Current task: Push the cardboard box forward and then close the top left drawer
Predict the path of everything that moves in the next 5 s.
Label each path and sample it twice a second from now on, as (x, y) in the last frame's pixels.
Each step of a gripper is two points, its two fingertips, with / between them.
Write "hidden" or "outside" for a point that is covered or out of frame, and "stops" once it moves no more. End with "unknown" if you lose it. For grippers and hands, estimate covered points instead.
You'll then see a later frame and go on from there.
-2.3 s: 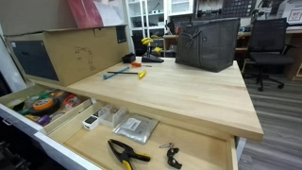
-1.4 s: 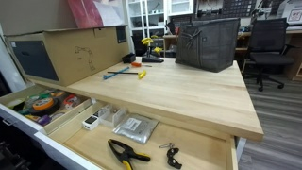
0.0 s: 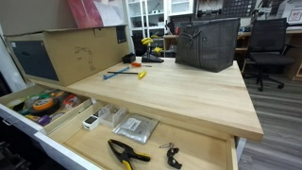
gripper: outside outside (36, 63)/(20, 68) (53, 71)/(38, 77) (55, 72)/(39, 78) (56, 73)/(41, 79) (55, 73)/(39, 79) (53, 73)/(37, 78) (53, 73)/(37, 78) (53, 73)/(37, 78) (50, 75)/(34, 80)

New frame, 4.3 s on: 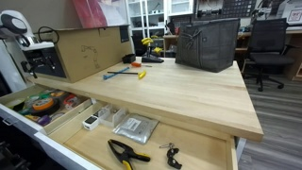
gripper: (53, 73)/(37, 78) (53, 74)/(37, 79) (37, 77)/(20, 83) (13, 84)/outside outside outside outside outside outside outside (7, 117)/(7, 117)

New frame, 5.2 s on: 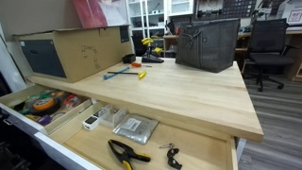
white-fronted drawer with tape rolls: (41, 109) (46, 106) (54, 103) (60, 100) (63, 99) (65, 97) (69, 96) (72, 94) stops
gripper: (9, 117)/(9, 117) (18, 114)/(18, 114) (34, 109)/(34, 109) (45, 105)/(45, 105) (51, 102)/(51, 102) (54, 100)/(54, 100) (67, 96)/(67, 96) (70, 94)/(70, 94) (54, 98)/(54, 98) (39, 102)/(39, 102) (30, 100)/(30, 100)

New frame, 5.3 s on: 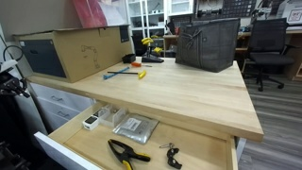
gripper: (29, 97)/(29, 97) (27, 97)/(27, 97) (31, 101)/(30, 101) (41, 99)/(30, 104) (49, 93)/(32, 100) (56, 84)/(40, 87) (61, 69)/(46, 72) (58, 61)/(44, 62) (49, 54)/(36, 52) (36, 52)/(21, 49) (27, 51)/(14, 48)

